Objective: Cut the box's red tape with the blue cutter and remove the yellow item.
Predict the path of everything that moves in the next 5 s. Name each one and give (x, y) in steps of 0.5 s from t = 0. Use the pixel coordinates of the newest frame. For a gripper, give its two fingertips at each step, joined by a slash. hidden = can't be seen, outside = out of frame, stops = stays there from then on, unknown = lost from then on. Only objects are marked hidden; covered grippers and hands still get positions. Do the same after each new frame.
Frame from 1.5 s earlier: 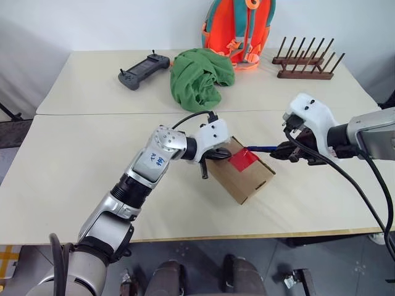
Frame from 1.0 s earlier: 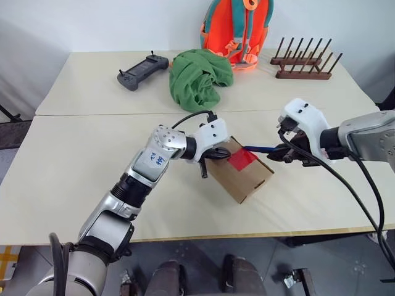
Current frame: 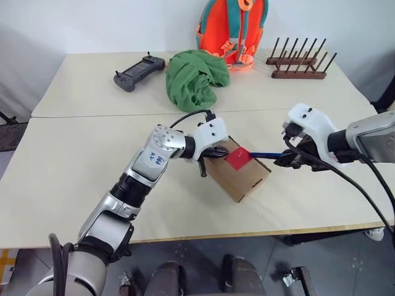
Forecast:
cardboard box with red tape: (237, 169) (238, 169) (239, 170) (238, 169) (238, 169) (238, 169) (239, 169) (232, 171) (224, 173) (220, 174) (220, 174)
blue cutter: (275, 156) (283, 163) (291, 169) (300, 172) (315, 176) stops
left gripper: (229, 153)/(228, 150) (231, 153)/(229, 150) (232, 153)/(231, 150) (232, 153)/(231, 150) (230, 153)/(229, 150) (194, 173)/(193, 171) (206, 174)/(205, 172) (207, 161)/(207, 159) (204, 146)/(203, 144) (209, 149)/(209, 147) (215, 157)/(214, 155)
right gripper: (273, 163)/(276, 158) (279, 170)/(282, 164) (285, 176)/(288, 171) (299, 171)/(306, 166) (317, 163)/(330, 158) (303, 153)/(316, 144) (263, 154)/(268, 149) (254, 149)/(260, 141) (253, 141)/(265, 129) (244, 147)/(259, 132) (235, 145)/(253, 129)

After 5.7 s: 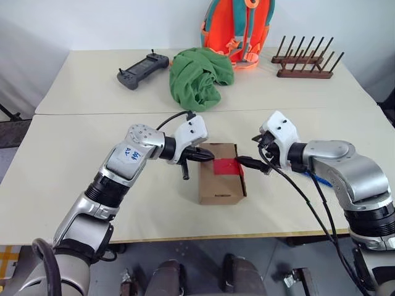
cardboard box with red tape: (222, 174) (225, 174) (226, 174) (223, 173) (217, 177) (215, 178) (215, 178) (219, 175) (239, 163) (240, 161) (241, 158)
left gripper: (215, 157)/(214, 155) (214, 158)/(214, 156) (215, 158)/(214, 156) (212, 158)/(211, 156) (213, 158)/(212, 157) (214, 160)/(213, 158) (212, 160)/(212, 158) (214, 160)/(214, 158) (223, 154)/(223, 151) (225, 149)/(225, 147) (227, 145)/(227, 143)
right gripper: (235, 158)/(251, 139) (244, 161)/(259, 147) (244, 160)/(257, 153) (232, 164)/(236, 161) (227, 171)/(232, 169) (227, 176)/(231, 175) (228, 179)/(232, 178) (230, 178)/(233, 176) (247, 150)/(250, 149) (247, 146)/(250, 144) (248, 143)/(251, 140)

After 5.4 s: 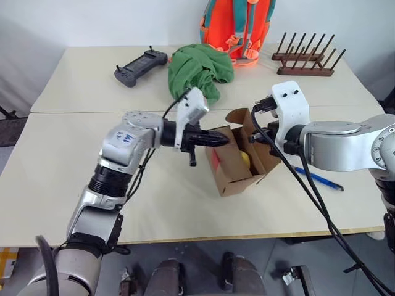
cardboard box with red tape: (242, 155) (238, 154) (233, 157) (233, 166) (235, 159) stops
yellow lemon-shaped item: (238, 163) (231, 164) (208, 170) (214, 169) (215, 165) (217, 165) (217, 165) (216, 165) (220, 149) (218, 115) (134, 126)
left gripper: (229, 141)/(228, 139) (230, 157)/(229, 155) (185, 182)/(186, 179) (196, 175)/(197, 173) (194, 172)/(193, 160) (189, 158)/(183, 134) (231, 159)/(230, 129) (223, 168)/(224, 146) (227, 152)/(224, 136) (224, 116)/(217, 104) (141, 125)/(131, 115)
right gripper: (248, 139)/(251, 136) (243, 138)/(246, 134) (257, 138)/(260, 135) (252, 162)/(256, 158) (256, 149)/(262, 142) (260, 141)/(286, 117) (271, 161)/(291, 135) (275, 158)/(300, 135) (276, 160)/(301, 134) (278, 166)/(299, 134) (276, 159)/(293, 129)

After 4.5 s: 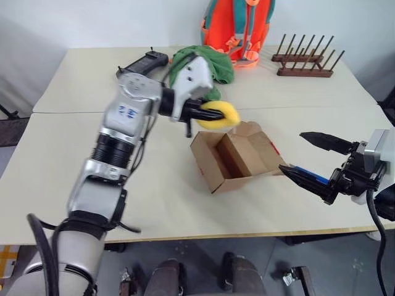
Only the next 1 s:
yellow lemon-shaped item: (218, 115) (134, 126) (128, 142)
left gripper: (224, 116)/(217, 104) (141, 125)/(131, 115) (131, 133)/(114, 110)
right gripper: (278, 166)/(299, 134) (276, 159)/(293, 129) (273, 159)/(288, 129)

